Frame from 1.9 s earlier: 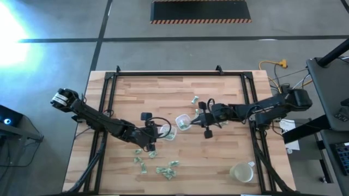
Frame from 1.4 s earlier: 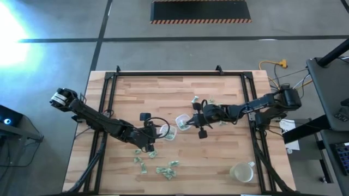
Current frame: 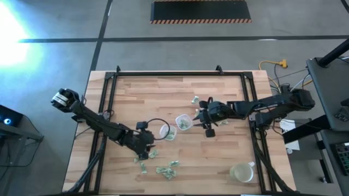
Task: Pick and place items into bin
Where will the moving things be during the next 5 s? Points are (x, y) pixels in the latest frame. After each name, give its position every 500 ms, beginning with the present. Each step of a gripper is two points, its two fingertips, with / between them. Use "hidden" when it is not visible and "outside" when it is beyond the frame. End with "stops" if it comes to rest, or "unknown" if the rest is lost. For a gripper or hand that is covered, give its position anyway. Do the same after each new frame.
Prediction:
green wrapped candy: (153, 155) (153, 155) (153, 155) (153, 155) (153, 155) hidden hidden hidden hidden (170, 132) (169, 132)
robot's left gripper: (154, 139)/(155, 145) (154, 147)/(154, 153) (153, 150)/(154, 155) (153, 149)/(154, 155) (152, 150)/(153, 153) (152, 152)/(152, 152) (152, 147)/(152, 147) (156, 140)/(156, 140) (166, 131)/(166, 131) (168, 130)/(168, 130) (168, 128)/(168, 131)
robot's right gripper: (194, 125)/(193, 121) (204, 131)/(203, 127) (206, 131)/(205, 127) stops

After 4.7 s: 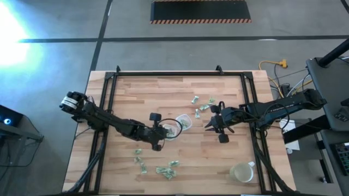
robot's right gripper: (206, 130)/(205, 128) (206, 126)/(206, 124) (204, 114)/(204, 113) (201, 113)/(201, 109) (202, 111)/(203, 106) (201, 111)/(202, 106) (202, 108)/(202, 107) (202, 107)/(202, 107) (202, 108)/(202, 106) (202, 109)/(203, 104) (203, 106)/(203, 106)

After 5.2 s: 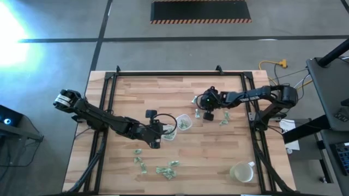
green wrapped candy: hidden (199, 108) (192, 115) (185, 122) stops
robot's left gripper: (166, 124)/(167, 129) (166, 125)/(166, 129) (166, 125)/(166, 129) (165, 125)/(166, 129) (164, 125)/(165, 129) (158, 131)/(158, 135) (149, 147)/(148, 151) (141, 148)/(141, 152) (138, 149)/(139, 153) (138, 149)/(138, 152) (139, 147)/(139, 148)
robot's right gripper: (203, 106)/(203, 106) (201, 109)/(201, 109) (193, 119)/(193, 119) (187, 123)/(187, 123) (185, 124)/(185, 122) (189, 125)/(188, 120) (198, 131)/(197, 127) (201, 132)/(200, 129) stops

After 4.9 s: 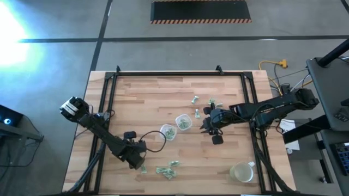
robot's left gripper: (138, 149)/(138, 149) (148, 140)/(148, 140) (165, 128)/(165, 129) (168, 127)/(168, 127) (168, 125)/(168, 129) stops
robot's right gripper: (201, 132)/(201, 130) (201, 132)/(201, 130) (201, 132)/(201, 130) (202, 132)/(201, 130) (207, 122)/(207, 119) (214, 109)/(216, 106) (216, 108)/(217, 105) (218, 107)/(220, 104) stops

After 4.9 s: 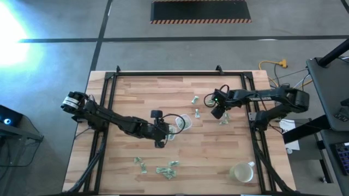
green wrapped candy: (212, 101) (212, 101) hidden hidden hidden hidden hidden (194, 119) (187, 122) (185, 122) (183, 122)
robot's left gripper: (169, 124)/(169, 130) (169, 124)/(169, 130) (169, 124)/(170, 130) (169, 124)/(170, 130) (169, 124)/(170, 130) (169, 124)/(170, 130) (169, 124)/(170, 130) (169, 124)/(169, 130) (167, 125)/(167, 130) (166, 125)/(167, 130) (162, 129)/(163, 134)
robot's right gripper: (219, 109)/(222, 106) (216, 106)/(219, 103) (214, 106)/(217, 103) (214, 106)/(215, 105) (214, 106)/(215, 106) (210, 107)/(211, 107) (205, 114)/(205, 113) (195, 121)/(195, 120) (187, 123)/(187, 122) (186, 122)/(186, 120) (191, 123)/(190, 118)

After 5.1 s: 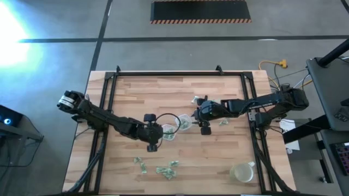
green wrapped candy: (137, 160) (137, 160) hidden hidden hidden hidden hidden (160, 131) (162, 131) (165, 131) (167, 131)
robot's left gripper: (161, 130)/(161, 136) (150, 149)/(150, 155) (140, 159)/(141, 165) (139, 156)/(139, 161) (139, 156)/(140, 161) (139, 157)/(139, 160) (143, 155)/(143, 155) (153, 136)/(154, 136) (166, 130)/(166, 130) stops
robot's right gripper: (192, 123)/(192, 117) (204, 128)/(203, 123) (206, 129)/(205, 125) stops

